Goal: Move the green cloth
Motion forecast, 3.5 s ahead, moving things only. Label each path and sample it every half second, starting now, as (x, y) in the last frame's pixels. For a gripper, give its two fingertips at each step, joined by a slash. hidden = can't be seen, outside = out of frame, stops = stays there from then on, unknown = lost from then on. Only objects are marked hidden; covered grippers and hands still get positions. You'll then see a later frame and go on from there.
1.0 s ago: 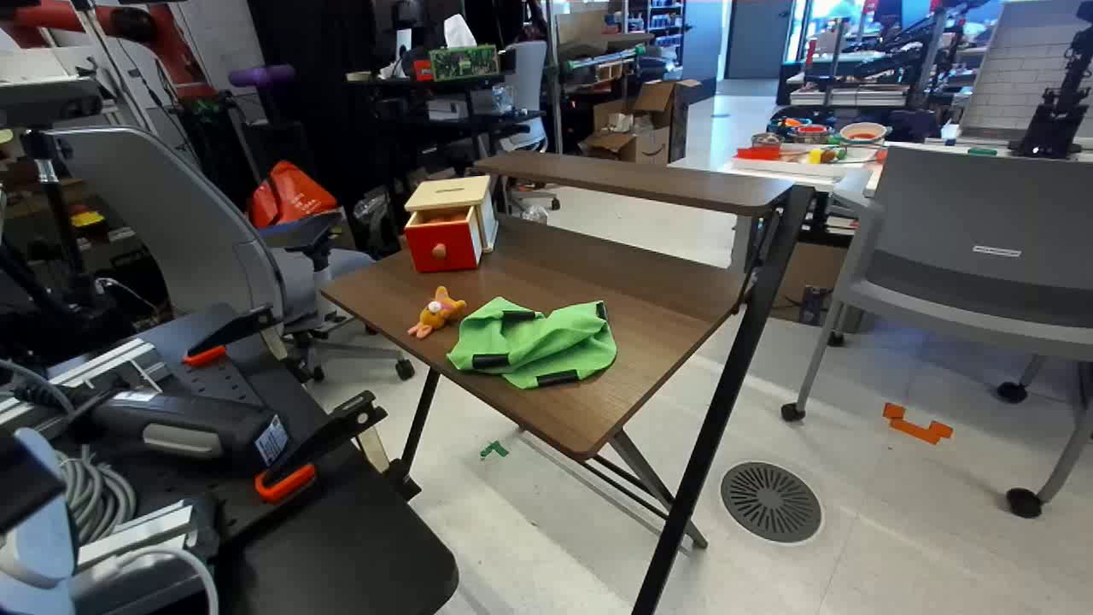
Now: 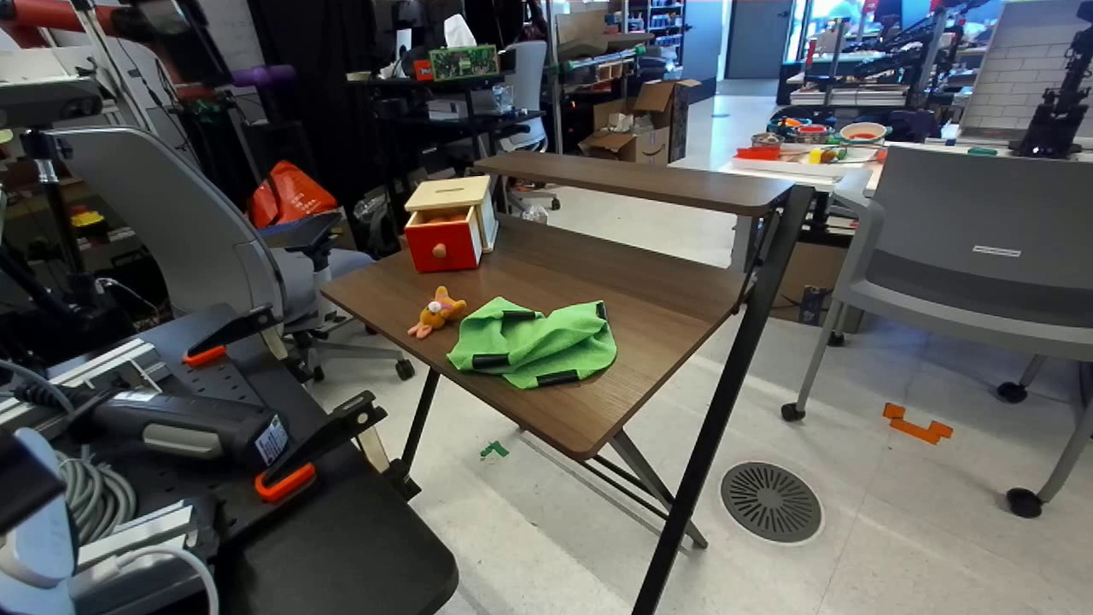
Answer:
green cloth: (533, 342) (533, 342) (533, 342) (534, 343) (552, 336) (583, 323) (614, 307) (627, 299)
gripper: (203, 73)/(219, 82) (365, 190)/(356, 174) (491, 280)/(468, 253) (530, 351)/(506, 319) (548, 356)/(520, 325) (586, 351)/(556, 322) (620, 337)/(588, 311) (635, 318)/(602, 293)

